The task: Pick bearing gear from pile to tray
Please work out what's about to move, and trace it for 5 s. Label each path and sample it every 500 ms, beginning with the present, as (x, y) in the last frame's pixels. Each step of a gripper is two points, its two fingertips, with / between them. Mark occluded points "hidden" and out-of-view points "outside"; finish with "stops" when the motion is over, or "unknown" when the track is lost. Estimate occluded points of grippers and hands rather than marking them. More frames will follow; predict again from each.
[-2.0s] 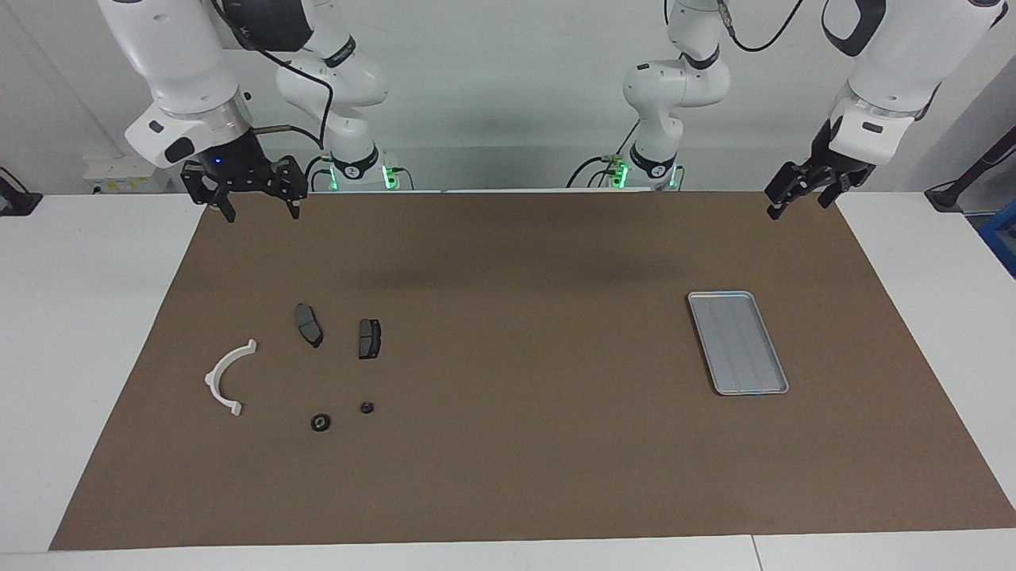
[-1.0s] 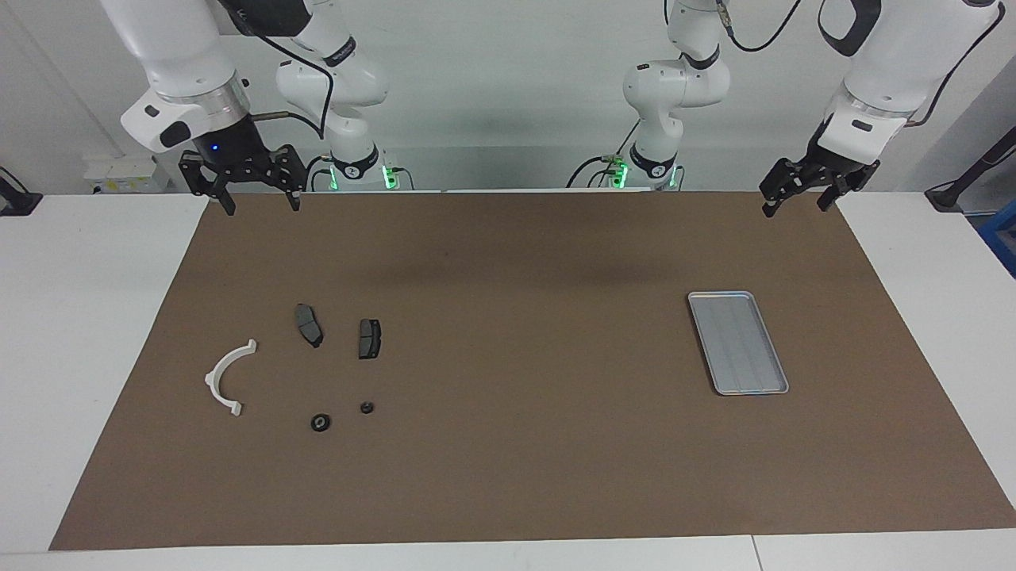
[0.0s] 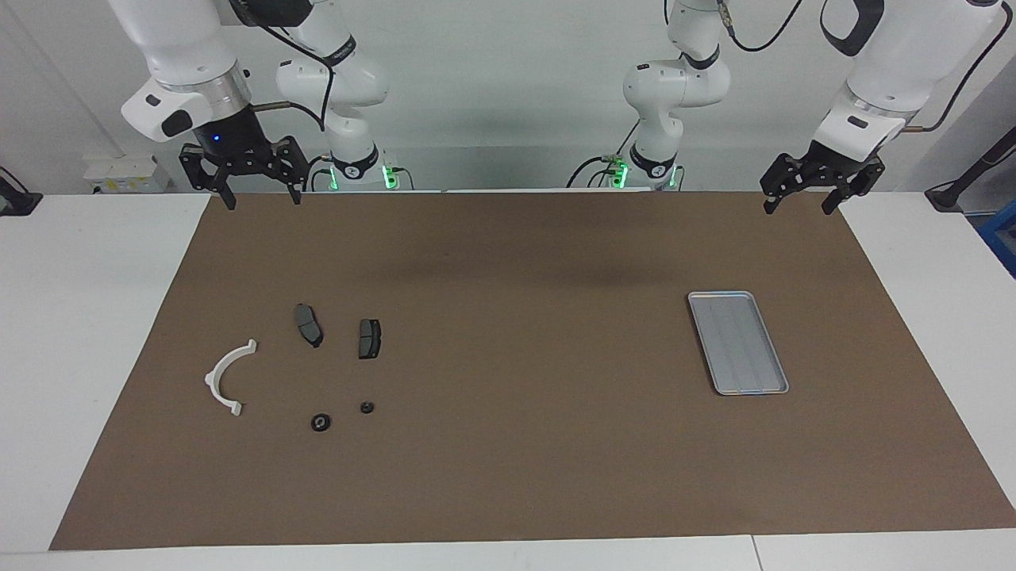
robot's right gripper: (235, 206)/(296, 201) (236, 206)/(296, 201) (290, 252)/(346, 248) (316, 335)/(366, 333) (337, 373)/(383, 378) (342, 390)/(383, 397) (344, 403)/(385, 411) (342, 411)/(384, 419) (341, 408)/(382, 417) (344, 404)/(382, 413) (352, 406)/(379, 412)

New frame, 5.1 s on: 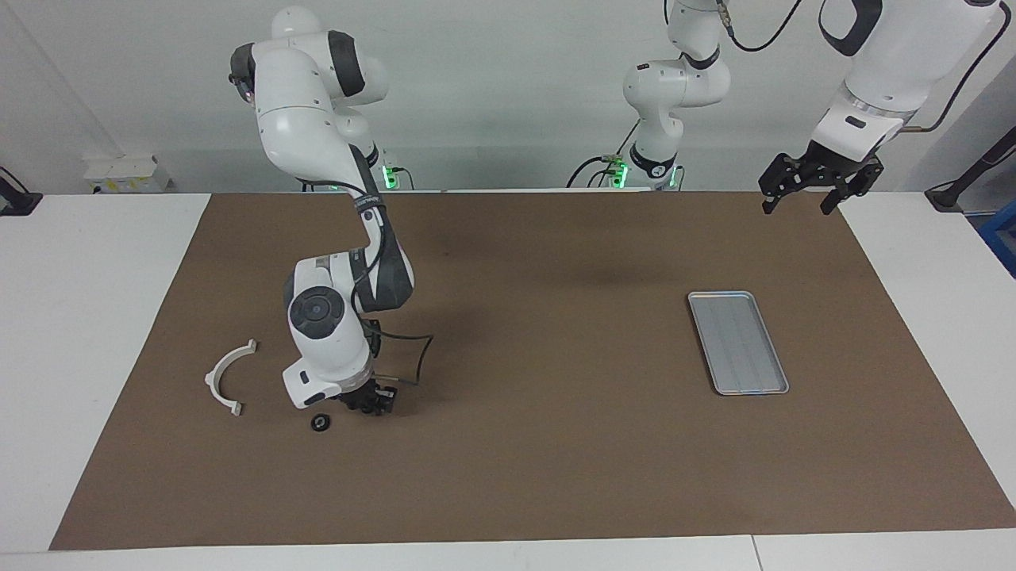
small black bearing gear: (367, 408) (368, 409) (368, 409) (364, 386) (398, 298) (507, 259) (548, 291) (556, 322) (552, 332) stops
robot's right gripper: (353, 406)/(379, 412) (360, 408)/(372, 411) (361, 408)/(372, 411) (353, 384)/(364, 387) (388, 287)/(401, 289) (505, 249)/(516, 253) (538, 288)/(548, 292) (548, 323)/(557, 328) (546, 332)/(556, 336) (520, 323)/(545, 337) (373, 329)/(424, 338)

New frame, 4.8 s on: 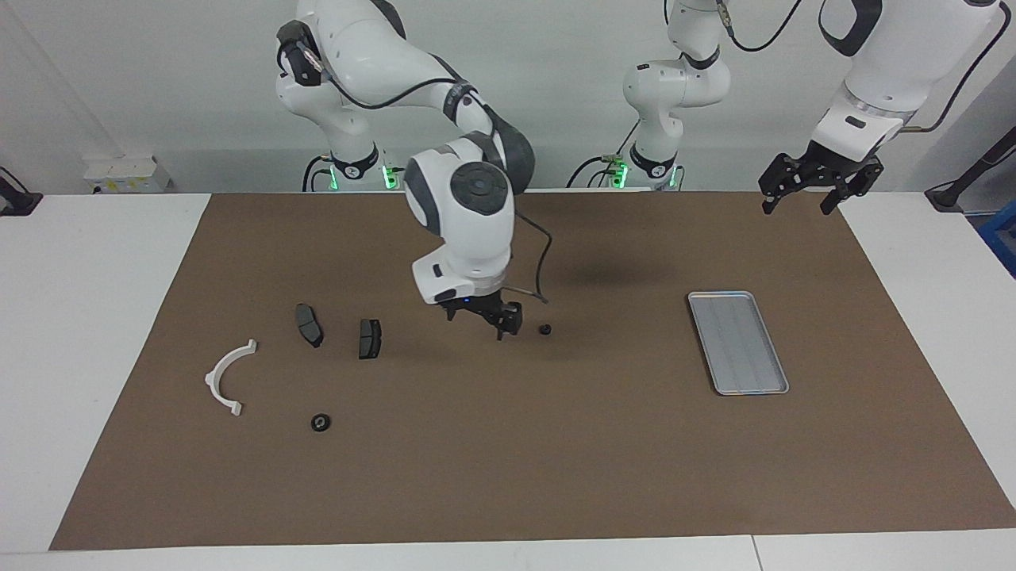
small black bearing gear: (544, 330) (544, 330) (544, 330) (544, 330) (544, 330) (544, 330) (543, 331) (586, 332) (661, 326) (731, 316) (730, 313)
large black bearing gear: (321, 422) (321, 422) (321, 422) (321, 422) (321, 422) (321, 422) (319, 422) (317, 409) (365, 354) (460, 290) (537, 308)
robot's left gripper: (770, 209)/(824, 209) (705, 244)/(755, 238) (591, 314)/(635, 305) (543, 353)/(581, 338) (532, 346)/(566, 333) (531, 342)/(564, 330) (537, 339)/(557, 332) (555, 336)/(565, 332) (693, 314)/(704, 312) (729, 322)/(739, 321) (727, 315)/(740, 314)
robot's right gripper: (450, 318)/(496, 336) (301, 356)/(353, 361) (298, 395)/(346, 401) (298, 410)/(344, 416) (290, 417)/(336, 424) (296, 418)/(338, 425) (309, 423)/(326, 425) (309, 420)/(326, 422) (321, 359)/(339, 360) (460, 279)/(477, 285) (535, 309)/(550, 316)

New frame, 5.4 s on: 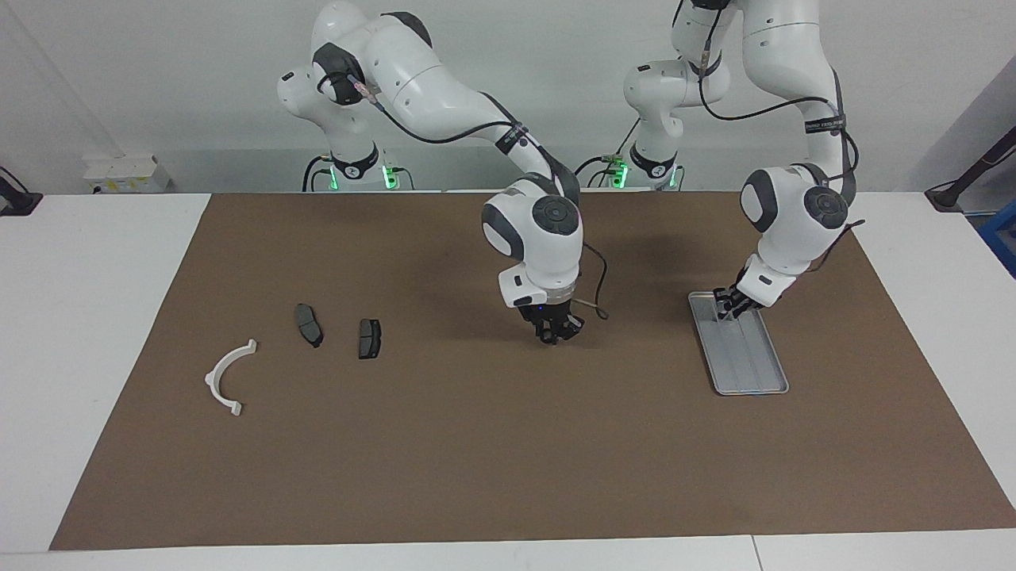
large black bearing gear: (548, 336) (547, 341) (546, 339) (546, 339) (546, 339) (546, 339) (546, 339) (546, 339) (544, 340) (566, 344) (666, 340)
robot's left gripper: (724, 317)/(736, 316) (723, 319)/(739, 318) (683, 329)/(699, 326) (595, 342)/(611, 338) (542, 345)/(558, 340) (539, 341)/(562, 332) (539, 344)/(563, 334) (532, 344)/(555, 334) (537, 348)/(556, 339) (549, 350)/(562, 344) (677, 341)/(693, 336)
robot's right gripper: (541, 335)/(554, 342) (540, 340)/(553, 347) (521, 341)/(551, 357) (472, 337)/(514, 356) (394, 335)/(442, 346) (317, 342)/(370, 342) (250, 307)/(308, 301) (228, 248)/(289, 243) (226, 208)/(287, 203) (218, 207)/(280, 203) (217, 206)/(279, 204)

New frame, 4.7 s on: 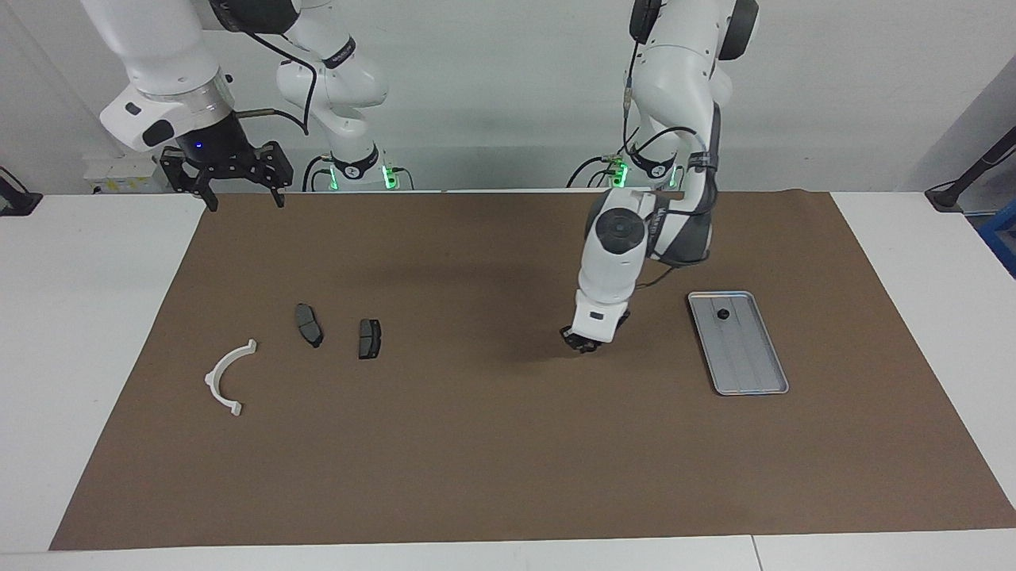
large black bearing gear: (584, 346) (729, 335) (744, 347) (738, 349) stops
robot's left gripper: (584, 351)/(598, 344) (724, 339)/(740, 336) (742, 352)/(757, 350) (734, 354)/(749, 351) (728, 351)/(755, 347) (753, 302)/(796, 296) (770, 258)/(815, 251) (776, 254)/(822, 247) (797, 252)/(845, 245) (795, 238)/(845, 231) (793, 226)/(842, 220)

